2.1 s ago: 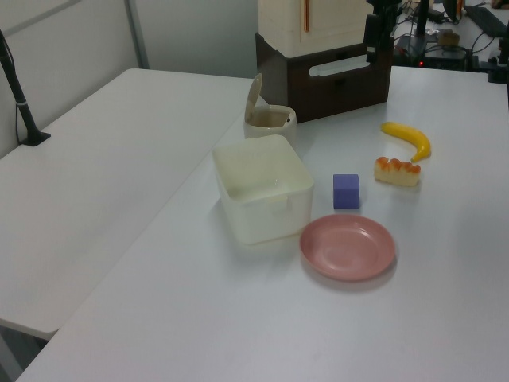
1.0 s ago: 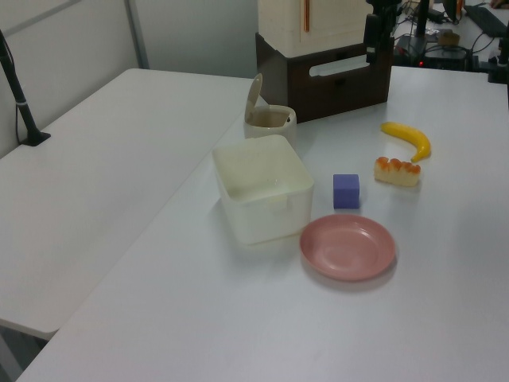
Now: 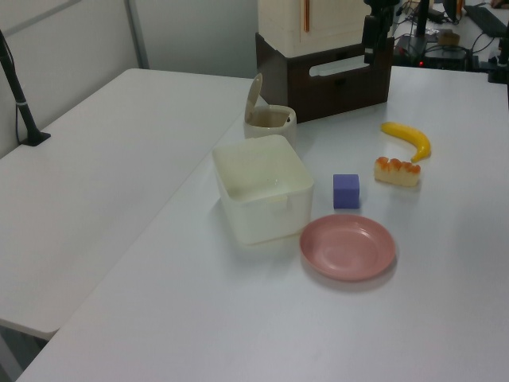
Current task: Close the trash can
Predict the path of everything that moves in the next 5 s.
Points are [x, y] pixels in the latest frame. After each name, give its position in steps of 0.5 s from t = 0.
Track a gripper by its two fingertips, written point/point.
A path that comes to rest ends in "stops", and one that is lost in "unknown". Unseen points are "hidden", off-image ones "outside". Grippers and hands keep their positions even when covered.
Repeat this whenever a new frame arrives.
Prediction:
gripper: [379, 50]/[368, 63] [379, 50]/[368, 63] [367, 60]/[365, 66] [338, 77]/[338, 77] [302, 64]/[302, 64] [279, 56]/[278, 56] [250, 63]/[250, 63] [250, 71]/[250, 71] [256, 85]/[256, 85] [265, 89]/[265, 89] [272, 101]/[272, 101]

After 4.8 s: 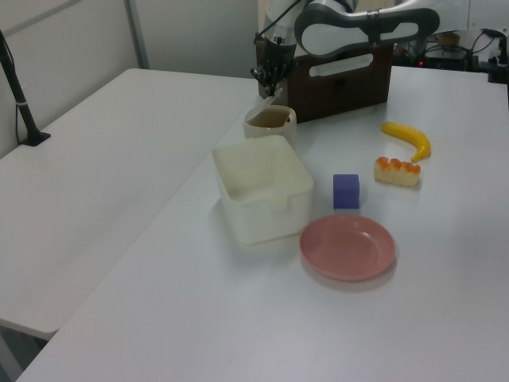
gripper: [269, 93]/[269, 93] [276, 107]/[276, 107] [279, 110]/[279, 110] [284, 111]/[284, 111] [286, 116]/[286, 116] [288, 116]/[288, 116] [290, 94]/[290, 94] [321, 70]/[321, 71] [370, 56]/[369, 58] [367, 41]/[361, 48] [367, 29]/[355, 40]

